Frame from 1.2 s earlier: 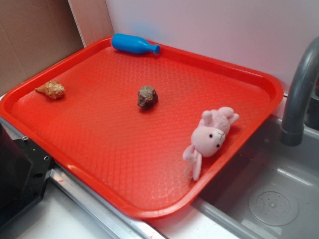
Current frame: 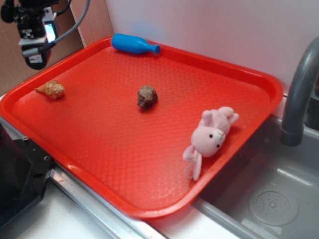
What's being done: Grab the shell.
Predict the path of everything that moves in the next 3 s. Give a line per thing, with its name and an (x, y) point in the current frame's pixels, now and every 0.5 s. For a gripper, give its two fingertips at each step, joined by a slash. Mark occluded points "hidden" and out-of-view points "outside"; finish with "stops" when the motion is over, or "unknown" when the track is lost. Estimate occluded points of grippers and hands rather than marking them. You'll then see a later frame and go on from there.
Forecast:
tan spiral seashell: (52, 90) (52, 90) (52, 90) (50, 91) (47, 91) (45, 84) (50, 44)
robot's right gripper: (50, 47)/(46, 66) (45, 50)/(41, 69) (53, 59)/(42, 79) (52, 77)/(38, 97) (60, 90)/(50, 106) (55, 95)/(46, 108) (60, 46)/(67, 58)

